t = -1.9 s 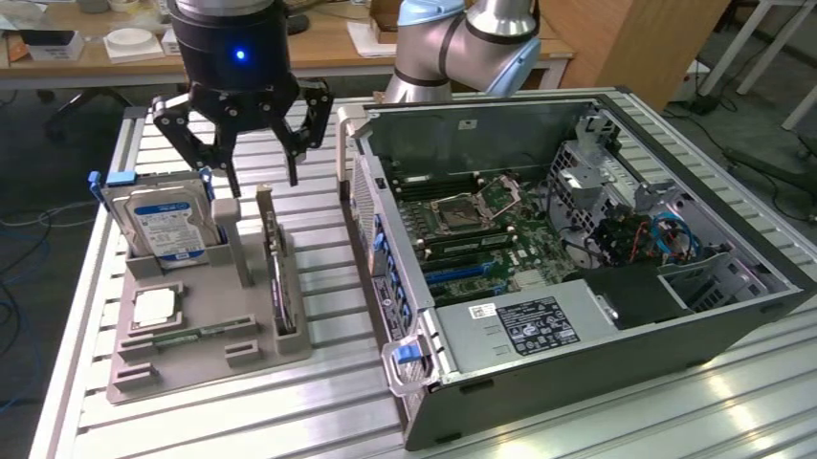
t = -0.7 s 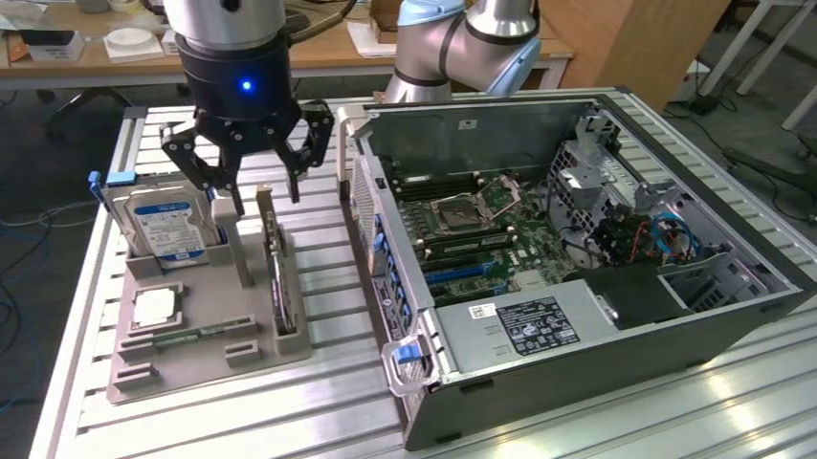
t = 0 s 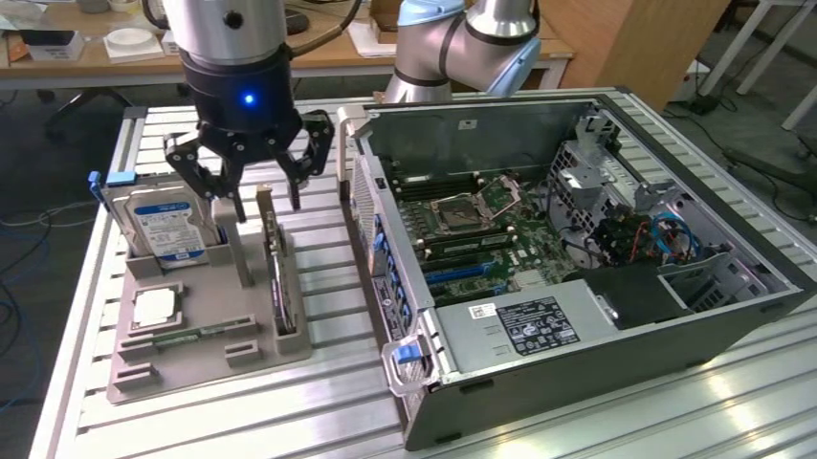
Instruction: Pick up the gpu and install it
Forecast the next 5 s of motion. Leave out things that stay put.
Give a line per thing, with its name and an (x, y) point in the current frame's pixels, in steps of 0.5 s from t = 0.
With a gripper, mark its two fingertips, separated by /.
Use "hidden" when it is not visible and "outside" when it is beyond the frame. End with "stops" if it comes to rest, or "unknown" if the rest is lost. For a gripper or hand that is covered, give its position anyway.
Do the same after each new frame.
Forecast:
gripper: (293, 209)/(245, 220) (293, 213)/(246, 225) (294, 217)/(247, 228) (294, 220)/(247, 231) (295, 223)/(248, 234) (295, 226)/(249, 237) (295, 229)/(250, 241) (296, 232)/(250, 243) (296, 235)/(251, 247) (297, 238)/(252, 250) (297, 241)/(252, 253)

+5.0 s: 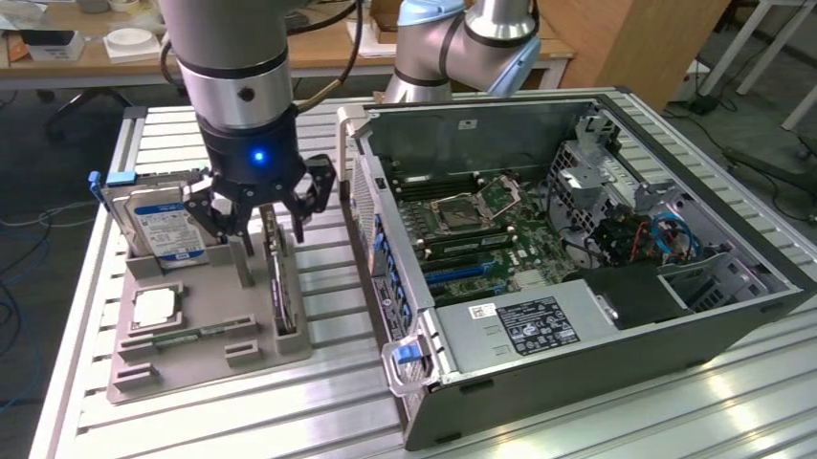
gripper: (297, 241)/(252, 253) (297, 244)/(253, 256) (298, 248)/(254, 259) (298, 250)/(254, 262) (298, 252)/(255, 264) (299, 255)/(255, 267) (299, 259)/(256, 271) (300, 262)/(256, 274) (300, 265)/(257, 277) stops

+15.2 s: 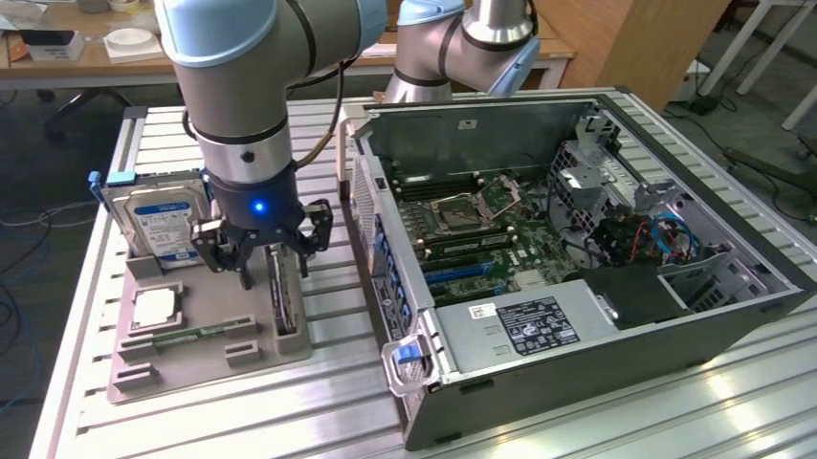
gripper: (303, 276)/(250, 287) (298, 278)/(256, 287) (292, 280)/(263, 287) (289, 281)/(266, 286) stops

